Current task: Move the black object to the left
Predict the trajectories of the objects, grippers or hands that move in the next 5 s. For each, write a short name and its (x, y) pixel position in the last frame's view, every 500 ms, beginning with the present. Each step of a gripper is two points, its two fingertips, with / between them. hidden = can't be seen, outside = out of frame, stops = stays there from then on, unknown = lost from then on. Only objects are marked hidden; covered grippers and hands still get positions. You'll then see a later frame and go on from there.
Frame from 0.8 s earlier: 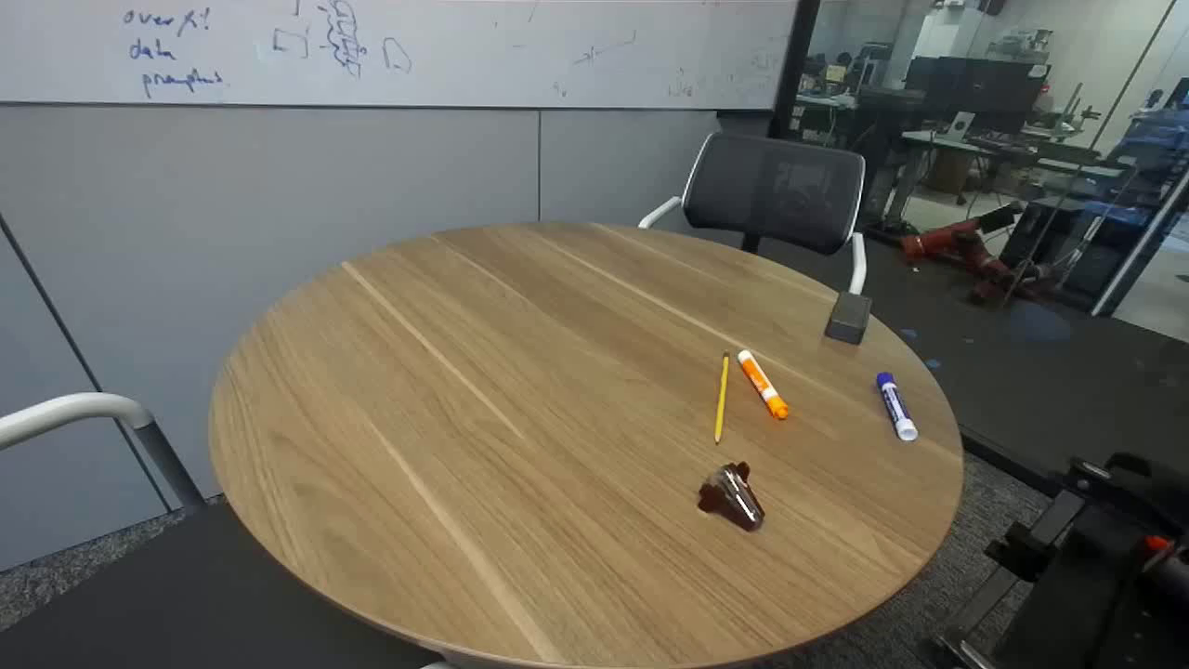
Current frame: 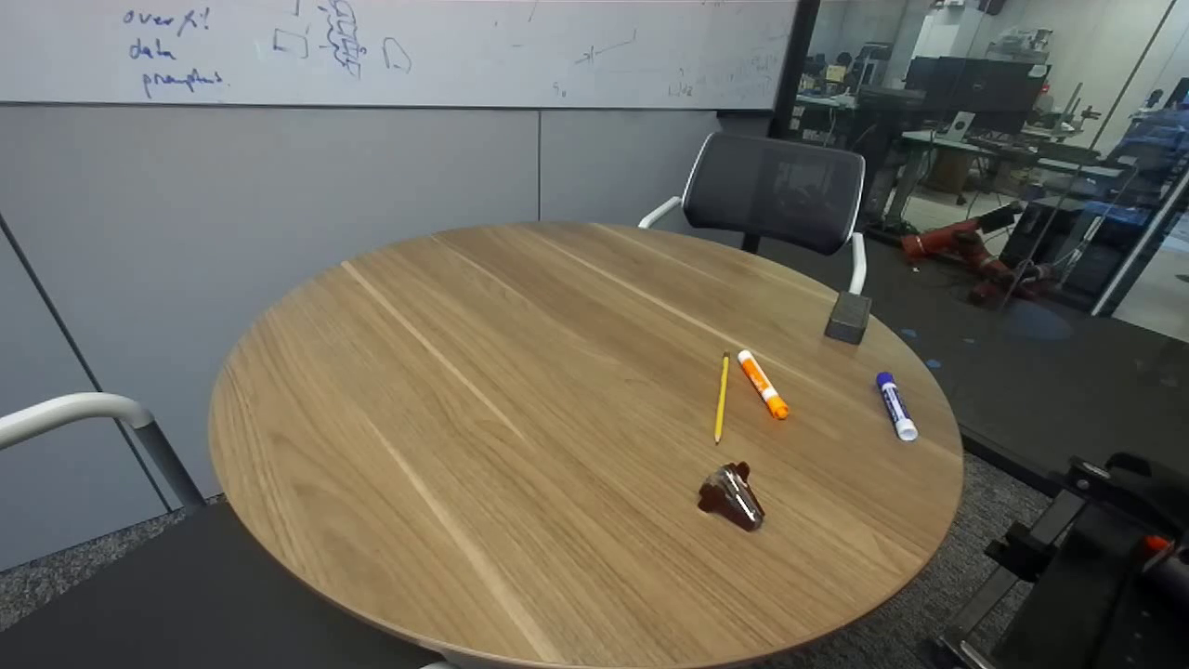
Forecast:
dark staple remover: (732, 496) (732, 496) (732, 496) (732, 496) (732, 496) (732, 496) (731, 493) (683, 492) (614, 492) (552, 490) (491, 489)
black robot gripper: outside outside outside (904, 350)/(975, 308) (802, 443)/(862, 397) (717, 519)/(764, 470) (712, 514)/(749, 479) (665, 504)/(702, 483) (590, 502)/(636, 484) (521, 503)/(583, 486) (453, 504)/(529, 488)

